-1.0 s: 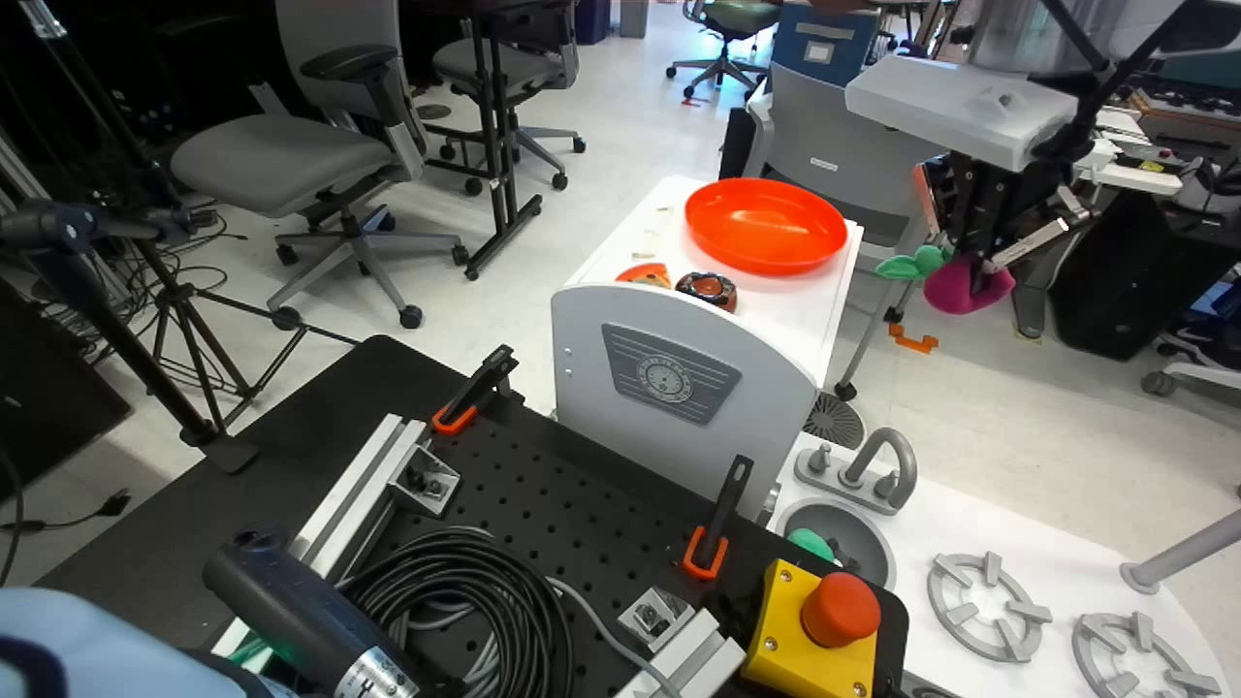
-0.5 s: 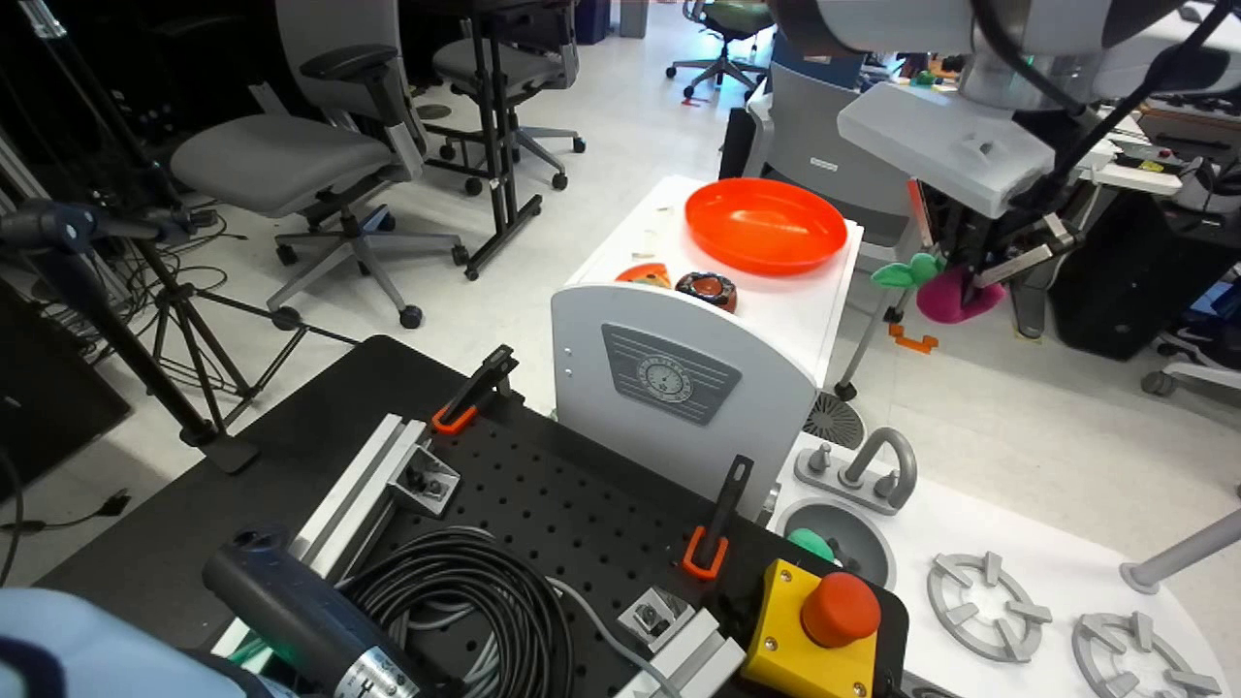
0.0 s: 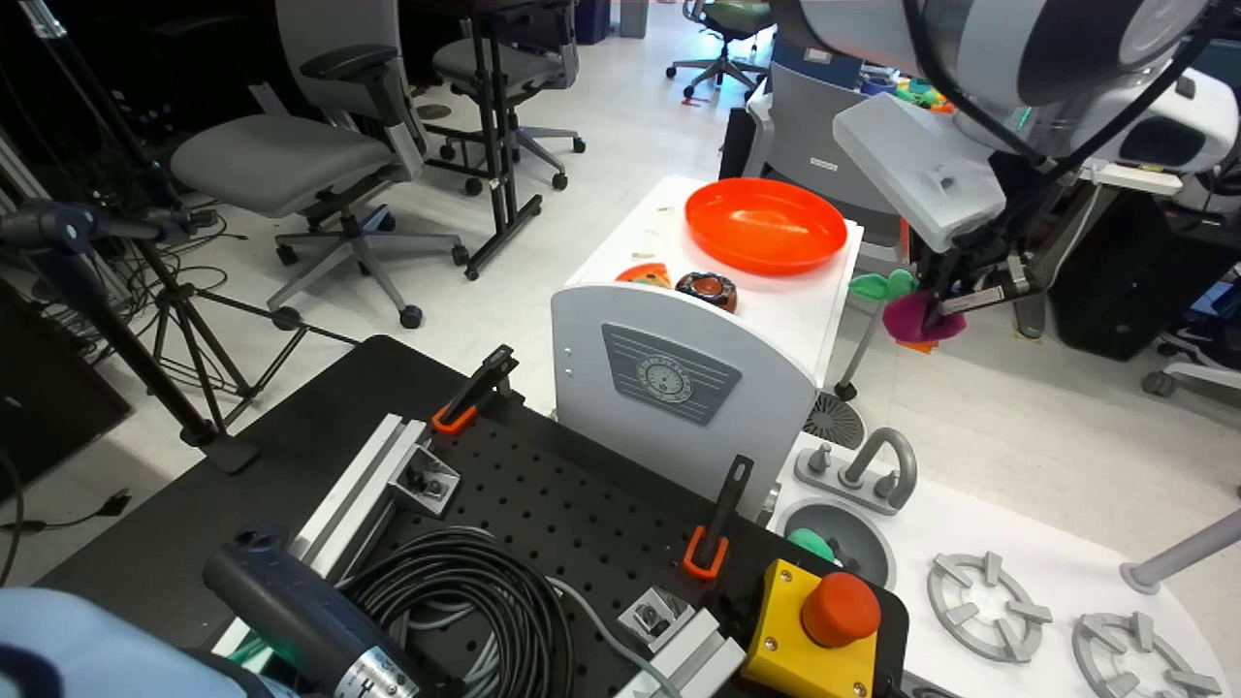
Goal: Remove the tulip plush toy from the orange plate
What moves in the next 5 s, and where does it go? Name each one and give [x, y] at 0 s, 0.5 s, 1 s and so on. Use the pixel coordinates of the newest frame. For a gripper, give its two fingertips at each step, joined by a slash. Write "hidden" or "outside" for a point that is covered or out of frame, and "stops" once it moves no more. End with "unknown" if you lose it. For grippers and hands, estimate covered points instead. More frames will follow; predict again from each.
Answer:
magenta plush toy with green leaves: [913, 310] [893, 305] [857, 289] [859, 259] [862, 234] [865, 226] [865, 225] [866, 227] [865, 250] [877, 339] [868, 433]
gripper: [925, 323]/[917, 314] [906, 322]/[900, 311] [863, 308]/[860, 298] [855, 281]/[854, 271] [869, 257]/[868, 247] [870, 250]/[869, 239] [869, 251]/[869, 241] [870, 253]/[870, 242] [870, 266]/[870, 229] [875, 279]/[874, 207] [871, 281]/[871, 209]

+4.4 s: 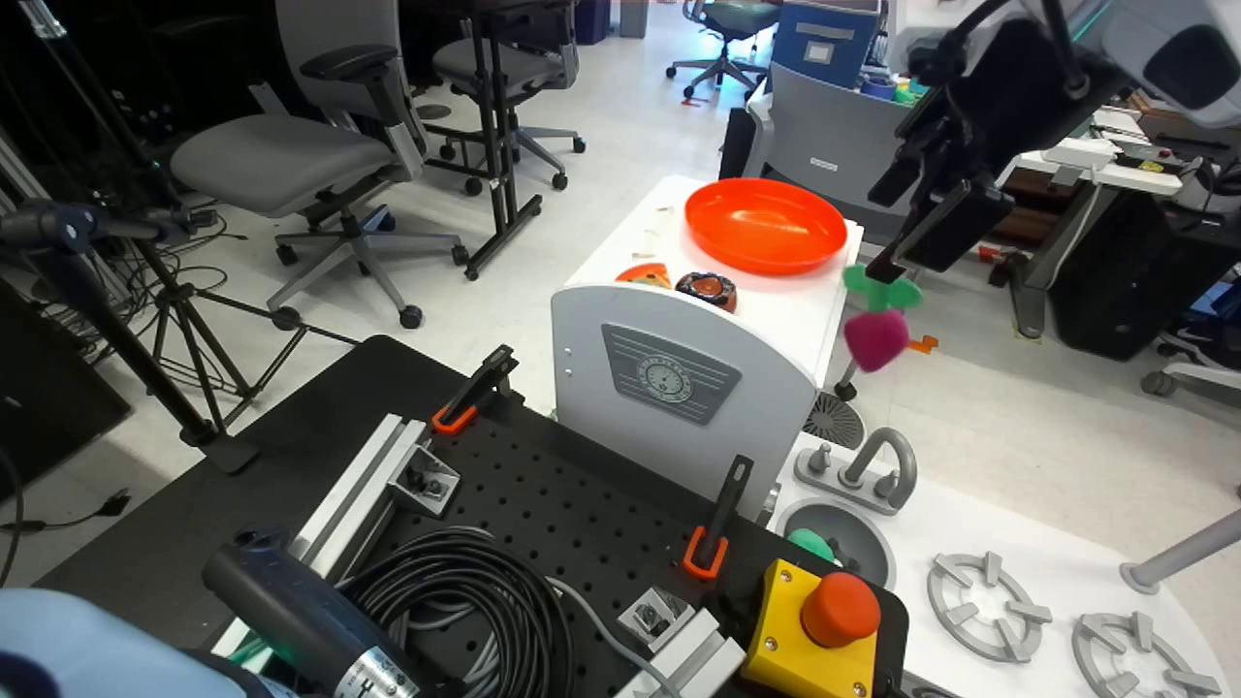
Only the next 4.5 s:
magenta plush toy with green leaves: [878, 320] [869, 414] [860, 508] [853, 584] stops

